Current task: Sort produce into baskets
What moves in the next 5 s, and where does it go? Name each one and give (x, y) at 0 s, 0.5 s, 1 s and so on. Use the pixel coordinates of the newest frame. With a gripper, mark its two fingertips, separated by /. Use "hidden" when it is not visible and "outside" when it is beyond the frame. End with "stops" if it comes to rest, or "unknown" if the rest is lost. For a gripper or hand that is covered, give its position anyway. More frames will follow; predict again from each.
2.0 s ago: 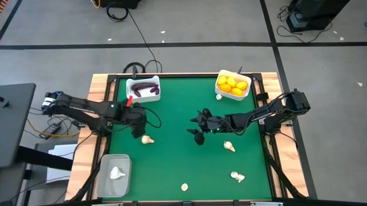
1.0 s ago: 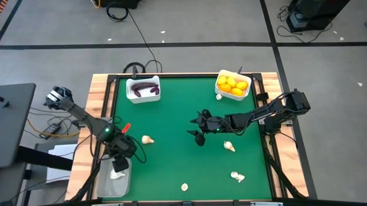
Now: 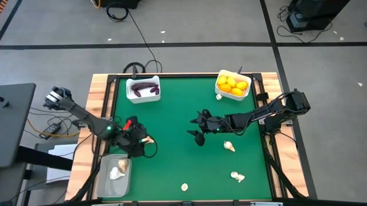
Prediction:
tan garlic bulb: (147, 140) (147, 140) (150, 140) (141, 149) hidden hidden hidden hidden (122, 179) stops
robot's left gripper: (146, 130)/(149, 140) (147, 135)/(148, 144) (146, 136)/(148, 143) (139, 151)/(139, 155) (121, 152)/(122, 156) (115, 160)/(117, 166) (116, 160)/(119, 167) (115, 159)/(119, 170) (132, 149)/(134, 161) (143, 121)/(149, 133) (144, 115)/(151, 127)
robot's right gripper: (187, 131)/(190, 122) (187, 131)/(190, 122) (187, 131)/(190, 122) (187, 131)/(190, 122) (187, 131)/(190, 122) (187, 133)/(190, 124) (188, 130)/(191, 121) (188, 132)/(191, 122) (202, 112)/(205, 102) (219, 105)/(215, 97) (224, 102)/(219, 96)

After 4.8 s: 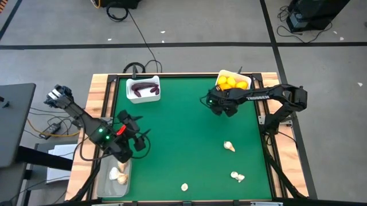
small white garlic bulb: hidden hidden hidden (178, 110) (171, 129) (169, 133) (168, 133) (154, 145) (141, 186) hidden hidden
robot's left gripper: (143, 117)/(150, 129) (144, 113)/(151, 124) (144, 113)/(152, 124) (155, 117)/(162, 129) (165, 123)/(170, 135) (169, 128)/(172, 136) (168, 129)/(171, 133) (155, 140)/(157, 143) (144, 180)/(145, 186) (149, 199)/(146, 204) (125, 175)/(125, 180)
robot's right gripper: (223, 103)/(218, 96) (221, 102)/(217, 97) (217, 100)/(216, 98) (178, 111)/(178, 108) (170, 129)/(170, 126) (167, 133)/(167, 131) (166, 133)/(166, 129) (180, 117)/(183, 109) (178, 120)/(181, 113) stops

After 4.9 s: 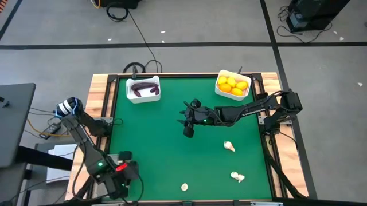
long-stemmed garlic bulb: (229, 146) hidden hidden hidden hidden hidden hidden (183, 128) (166, 138) (144, 152) hidden
robot's left gripper: (134, 174)/(133, 179) (116, 158)/(118, 167) (135, 141)/(137, 153) (149, 142)/(149, 152) (163, 138)/(163, 148) (169, 127)/(173, 136) (177, 127)/(180, 137) (181, 122)/(184, 131) (183, 124)/(184, 128) (145, 148)/(145, 152) (125, 161)/(124, 165)
robot's right gripper: (177, 120)/(180, 113) (179, 122)/(182, 114) (218, 138)/(221, 132) (230, 148)/(232, 140) (230, 151)/(232, 144) (214, 141)/(214, 139) (188, 130)/(189, 127) (184, 130)/(184, 127) (185, 132)/(186, 126) (192, 150)/(192, 142) (191, 147)/(192, 140)

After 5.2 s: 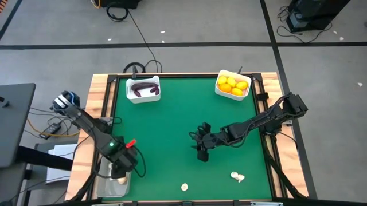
white garlic bulb: (240, 178) (240, 178) (240, 178) (240, 178) (240, 178) hidden hidden (213, 156) (192, 155) (190, 153) (187, 151)
white garlic bulb: (234, 175) (234, 175) (234, 175) (234, 175) (234, 175) (234, 175) (230, 173) (227, 171) hidden hidden (227, 171)
robot's left gripper: (120, 158)/(120, 165) (124, 158)/(123, 166) (153, 150)/(151, 159) (175, 150)/(173, 159) (175, 150)/(174, 159) (178, 153)/(177, 162) (180, 153)/(179, 163) (183, 151)/(183, 161) (186, 151)/(184, 161) (188, 144)/(187, 156) (188, 145)/(187, 155)
robot's right gripper: (191, 147)/(192, 139) (198, 156)/(199, 148) (231, 155)/(236, 148) (244, 180)/(248, 172) (239, 181)/(243, 174) (240, 181)/(243, 174) (240, 177)/(241, 176) (209, 158)/(209, 156) (192, 155)/(193, 153) (190, 154)/(190, 151) (187, 153)/(187, 151)

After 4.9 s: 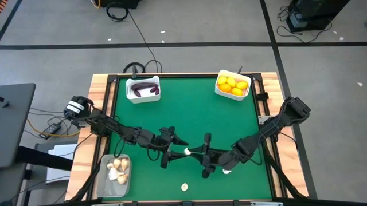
white garlic bulb: (188, 152) (185, 150) (183, 150) hidden hidden hidden hidden hidden hidden (120, 168) (120, 168)
white garlic bulb: (227, 171) (227, 171) (227, 171) hidden hidden hidden hidden hidden hidden hidden (199, 157)
robot's left gripper: (188, 145)/(187, 155) (188, 147)/(186, 155) (182, 151)/(181, 156) (136, 153)/(136, 157) (119, 163)/(119, 168) (117, 159)/(118, 168) (127, 154)/(129, 163) (137, 149)/(139, 159) (157, 151)/(157, 161) (166, 149)/(167, 159) (180, 155)/(179, 165)
robot's right gripper: (188, 153)/(188, 151) (185, 152)/(185, 149) (186, 156)/(187, 148) (208, 191)/(207, 184) (213, 185)/(214, 179) (221, 183)/(223, 177) (228, 172)/(231, 166) (228, 161)/(231, 155) (235, 158)/(238, 152) (234, 154)/(235, 152) (195, 159)/(196, 157)

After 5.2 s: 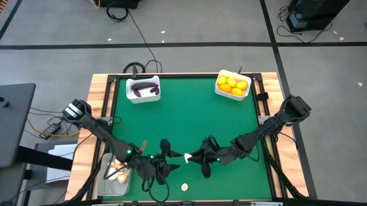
robot's left gripper: (182, 155)/(180, 164) (187, 145)/(186, 155) (183, 144)/(183, 149) (150, 151)/(150, 156) (126, 161)/(125, 166) (126, 161)/(125, 167) (123, 160)/(123, 165) (125, 162)/(124, 173) (149, 169)/(146, 182) (161, 163)/(160, 176) (161, 162)/(161, 175)
robot's right gripper: (189, 159)/(189, 156) (184, 156)/(184, 153) (184, 154)/(185, 148) (194, 155)/(196, 148) (194, 155)/(197, 148) (195, 154)/(198, 147) (195, 156)/(197, 149) (194, 174)/(193, 164) (187, 193)/(185, 183) (185, 191)/(184, 186) (184, 189)/(184, 185)

